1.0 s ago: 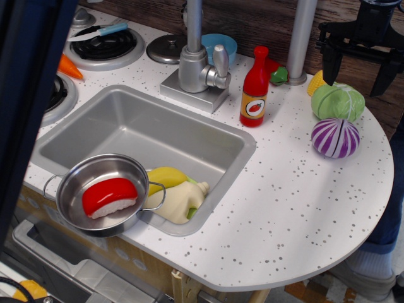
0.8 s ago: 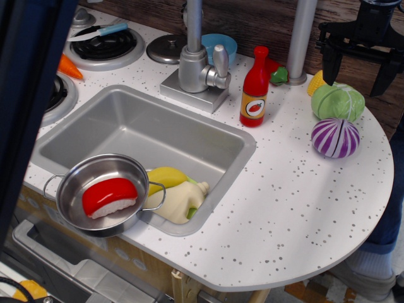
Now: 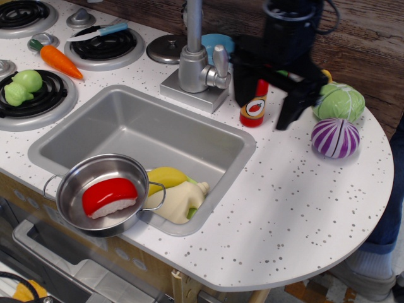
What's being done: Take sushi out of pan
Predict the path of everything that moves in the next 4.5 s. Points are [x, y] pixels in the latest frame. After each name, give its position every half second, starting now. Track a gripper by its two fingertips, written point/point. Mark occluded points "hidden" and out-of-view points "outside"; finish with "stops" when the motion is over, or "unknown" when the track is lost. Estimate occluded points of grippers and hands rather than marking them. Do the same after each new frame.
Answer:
red and white toy sushi: [110, 198] [110, 198] [110, 198] [110, 198] [109, 197] [101, 175] [100, 136] [112, 106] [121, 125] [117, 144]
black robot gripper: [242, 106]/[280, 129] [165, 149]/[199, 178] [114, 170]/[141, 203] [96, 180]/[118, 212] [95, 189]/[110, 215] [94, 169]/[104, 188] [95, 128]/[101, 146] [107, 99]/[112, 116] [113, 119]/[119, 136] [108, 116]/[117, 141]

